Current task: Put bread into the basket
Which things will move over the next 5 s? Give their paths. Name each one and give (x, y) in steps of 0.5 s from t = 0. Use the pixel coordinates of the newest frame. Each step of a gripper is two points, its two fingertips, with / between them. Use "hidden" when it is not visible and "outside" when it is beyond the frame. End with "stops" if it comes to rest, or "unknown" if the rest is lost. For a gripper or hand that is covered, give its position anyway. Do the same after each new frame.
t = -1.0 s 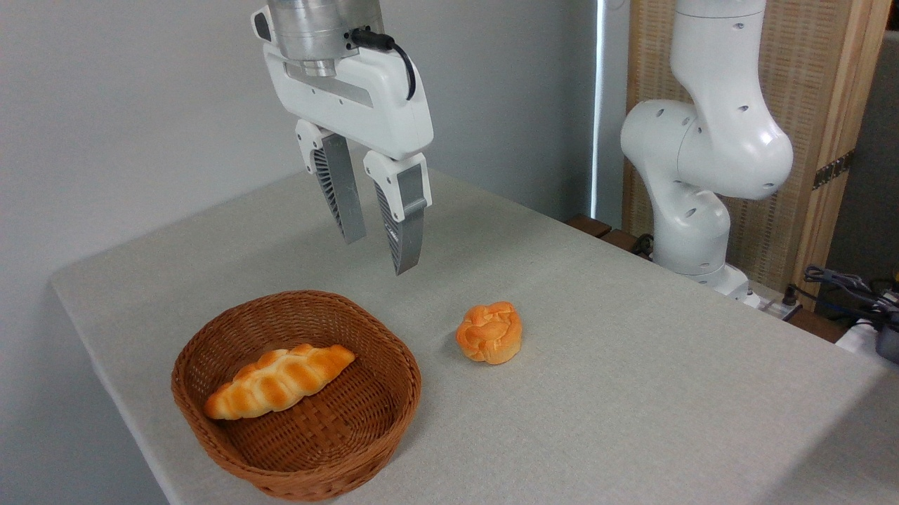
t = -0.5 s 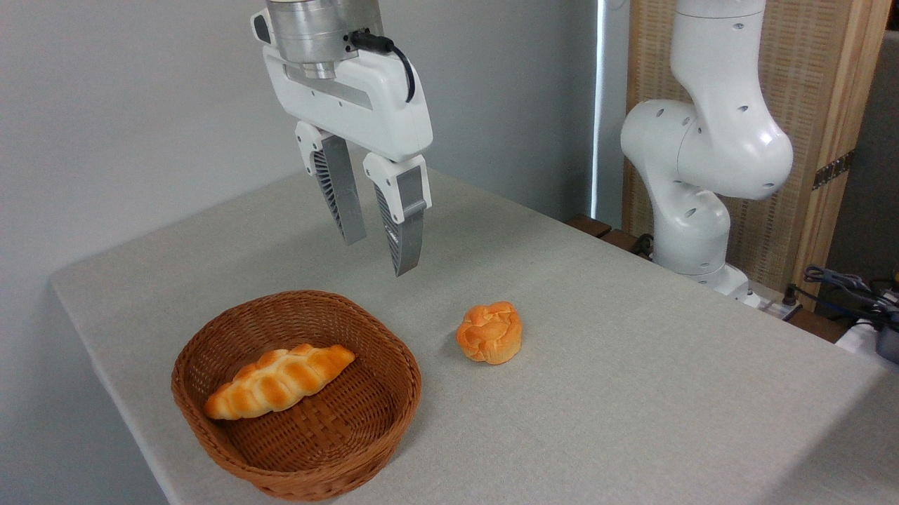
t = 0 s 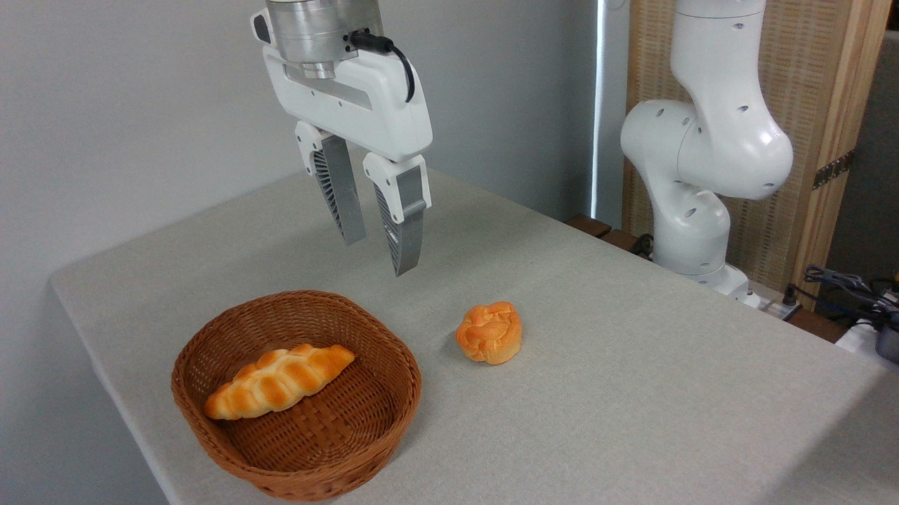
round knotted bread bun: (489, 332) (489, 332) (489, 332) (489, 332) (489, 332) (489, 332) (489, 333) (489, 334) (486, 330) (479, 319) (452, 293)
white gripper with grey fingers: (355, 240)/(407, 271) (357, 243)/(407, 274) (381, 243)/(428, 275) (409, 252)/(452, 284) (446, 271)/(481, 306) (474, 301)/(495, 334) (482, 314)/(501, 343) (487, 328)/(499, 346) (485, 325)/(495, 339) (477, 311)/(485, 324) (449, 283)/(458, 295)

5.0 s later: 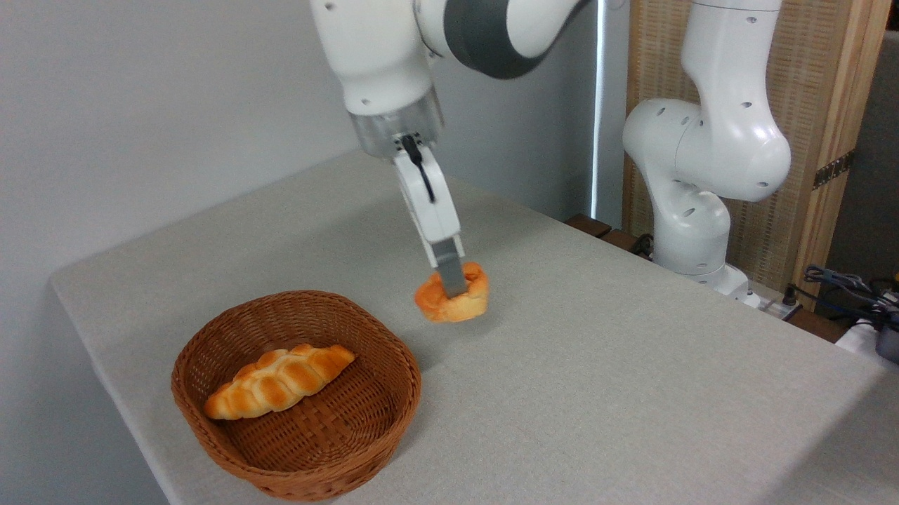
round knotted bread bun: (452, 293) (333, 349) (299, 393) (298, 414) stops
white gripper with grey fingers: (449, 283)/(458, 295) (334, 337)/(341, 351) (304, 370)/(309, 391) (305, 366)/(310, 403) (300, 341)/(323, 387) (332, 289)/(380, 325) (342, 253)/(395, 281) (344, 240)/(397, 266) stops

